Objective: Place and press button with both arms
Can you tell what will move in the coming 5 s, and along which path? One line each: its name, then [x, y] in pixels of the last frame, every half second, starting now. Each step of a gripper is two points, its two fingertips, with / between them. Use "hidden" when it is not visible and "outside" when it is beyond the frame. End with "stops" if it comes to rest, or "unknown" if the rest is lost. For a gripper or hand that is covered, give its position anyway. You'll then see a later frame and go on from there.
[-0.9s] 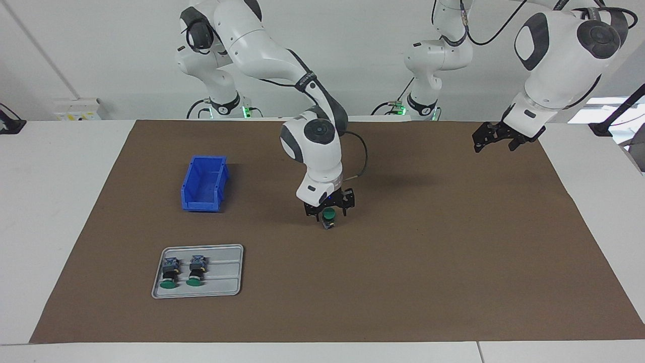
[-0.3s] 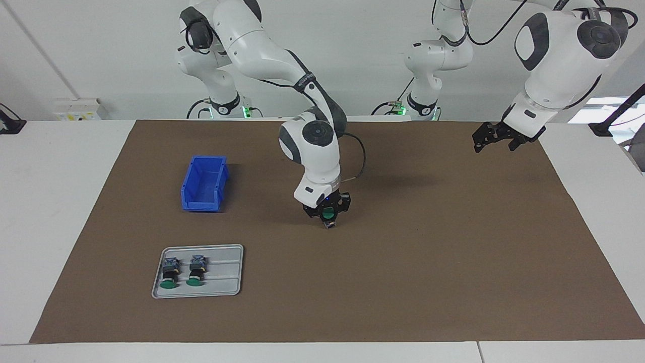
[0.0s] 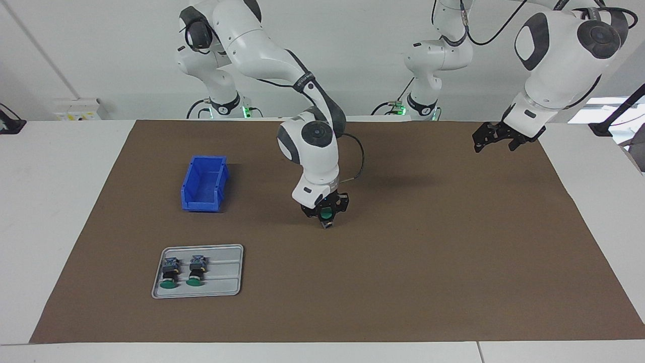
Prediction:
green push button: [326, 218] [284, 204] [232, 182] [197, 163] [192, 171] [198, 180] [197, 179] [199, 178] [202, 181] stops
robot's right gripper: [320, 220]/[331, 218] [279, 206]/[291, 206] [225, 182]/[238, 183] [190, 161]/[203, 164] [185, 170]/[197, 172] [194, 179]/[205, 181] [193, 179]/[204, 181] [193, 178]/[205, 179] [197, 182]/[208, 183] [198, 183]/[209, 184] [194, 182]/[213, 184]

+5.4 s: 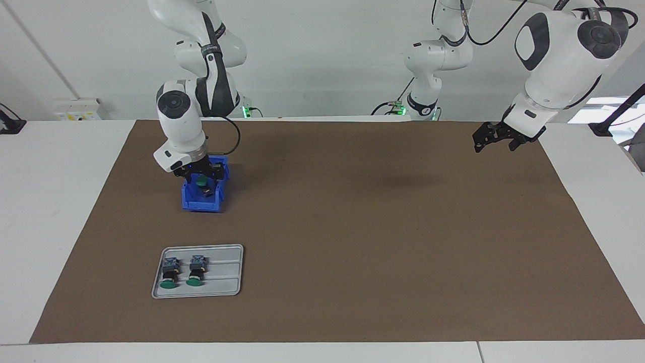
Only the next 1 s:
robot's right gripper: [191, 182]/[215, 183] [183, 168]/[213, 171] [179, 151]/[211, 154]

